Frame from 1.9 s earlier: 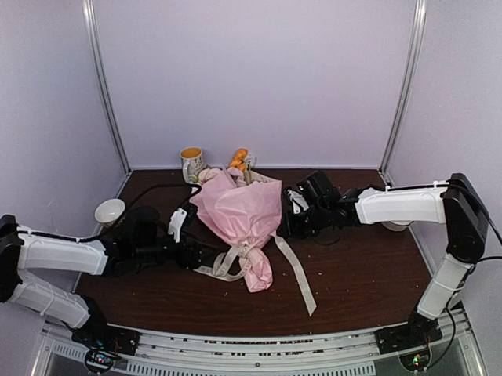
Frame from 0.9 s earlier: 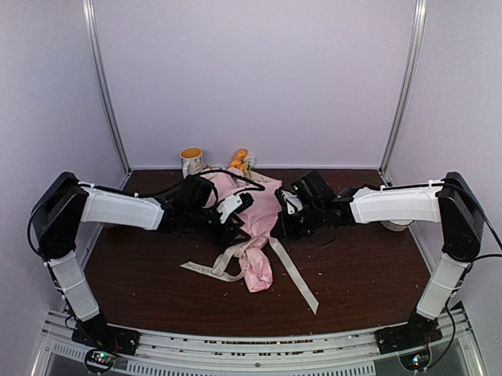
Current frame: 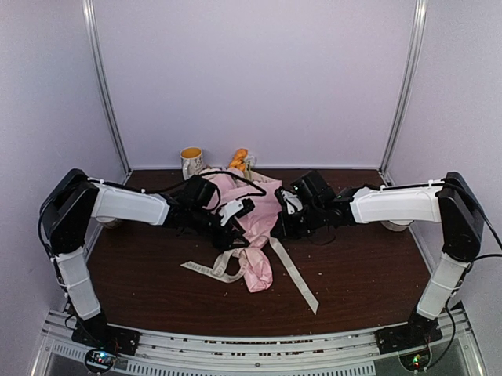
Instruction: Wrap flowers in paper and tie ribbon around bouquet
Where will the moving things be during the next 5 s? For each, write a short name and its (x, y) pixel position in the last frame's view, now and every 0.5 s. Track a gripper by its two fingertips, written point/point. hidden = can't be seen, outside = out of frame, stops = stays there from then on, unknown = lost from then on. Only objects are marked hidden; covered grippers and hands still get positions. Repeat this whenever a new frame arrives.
robot's right gripper: (272, 234)/(272, 234) (269, 233)/(269, 233) (264, 228)/(275, 228) (253, 228)/(259, 229) (246, 236)/(250, 236) (247, 234)/(248, 234) (246, 228)/(247, 228) (246, 228)/(247, 229) (246, 229)/(247, 229) (247, 222)/(253, 223) (247, 230)/(247, 231)

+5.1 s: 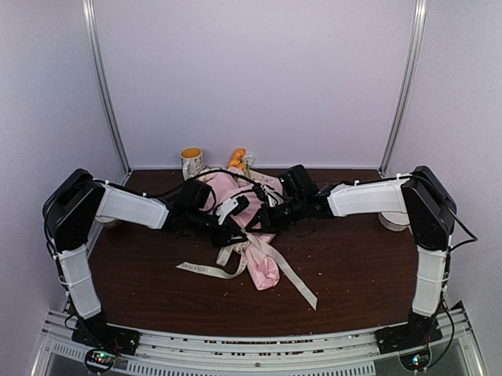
robot's right gripper: (247, 230)/(247, 230) (248, 229)/(249, 229) (248, 228)/(249, 229) (247, 230)/(248, 230) (255, 215)/(259, 216) (249, 229)/(252, 229) (243, 229)/(246, 230) (248, 235)/(251, 235) (244, 239)/(248, 240) (242, 237)/(243, 237) (251, 232)/(251, 232)

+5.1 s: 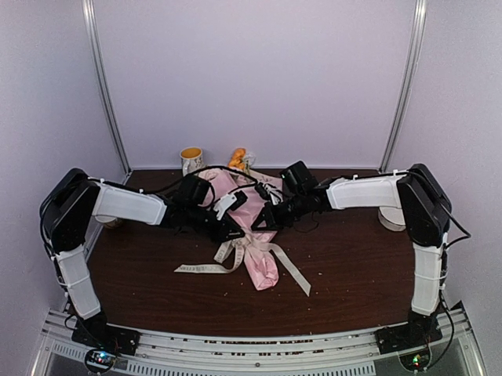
robot's left gripper: (241, 230)/(244, 235) (238, 227)/(244, 236) (239, 229)/(244, 238) (238, 229)/(244, 238) (243, 234)/(243, 234) (243, 235)/(243, 235) (243, 235)/(243, 236) (243, 236)/(243, 236) (235, 218)/(242, 229) (212, 245)/(221, 256) (212, 246)/(225, 259)
robot's right gripper: (252, 229)/(253, 229) (251, 229)/(252, 229) (247, 233)/(250, 234) (244, 231)/(245, 231) (246, 237)/(248, 238) (255, 219)/(257, 220) (244, 234)/(248, 235) (247, 236)/(247, 236) (248, 233)/(248, 233) stops

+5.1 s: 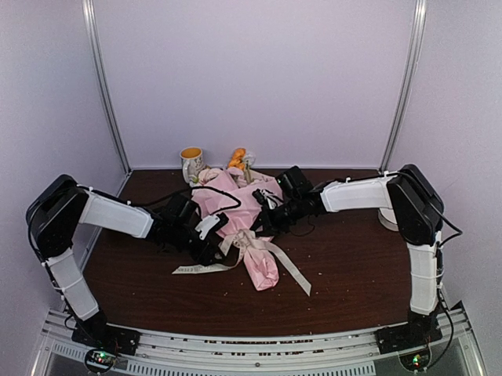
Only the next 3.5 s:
robot's left gripper: (215, 250)/(225, 259) (223, 251)/(224, 252) (213, 257)/(213, 257) (206, 256)/(206, 256) (202, 256)/(202, 256) (200, 255)/(200, 255) (195, 254)/(205, 259) (185, 214)/(205, 228)
robot's right gripper: (250, 233)/(250, 234) (251, 234)/(252, 234) (274, 227)/(274, 227) (303, 244)/(303, 244) (311, 247)/(312, 248) (314, 248)/(315, 248) (313, 243)/(322, 245) (329, 186)/(352, 192)

